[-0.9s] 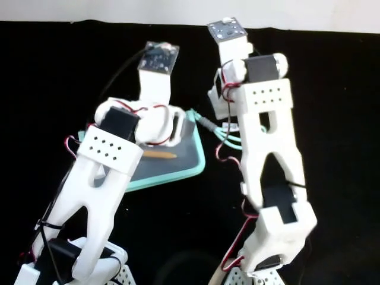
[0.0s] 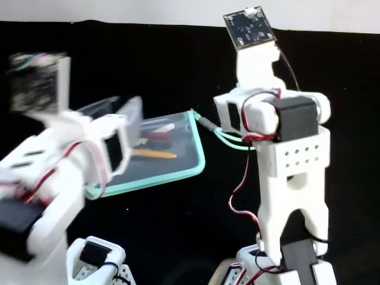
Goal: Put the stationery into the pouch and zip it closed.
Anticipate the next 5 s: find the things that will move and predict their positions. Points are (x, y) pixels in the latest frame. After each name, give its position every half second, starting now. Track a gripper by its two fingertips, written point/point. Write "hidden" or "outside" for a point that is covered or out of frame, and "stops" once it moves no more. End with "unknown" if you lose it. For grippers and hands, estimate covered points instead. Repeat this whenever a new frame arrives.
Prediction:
left gripper: (139, 97)/(123, 97) (51, 123)/(47, 124) (33, 158)/(29, 158) (57, 165)/(54, 166) (74, 160)/(71, 161) (88, 172)/(84, 172) (90, 179)/(85, 179) (91, 185)/(87, 186) (93, 192)/(89, 194) stops
right gripper: (236, 109)/(242, 108) (238, 112)/(242, 111) (241, 124)/(245, 123) (246, 139)/(251, 138) (240, 144)/(245, 144) (237, 153)/(242, 152) (239, 165)/(243, 164) (240, 177)/(244, 177) (241, 189)/(245, 189) stops

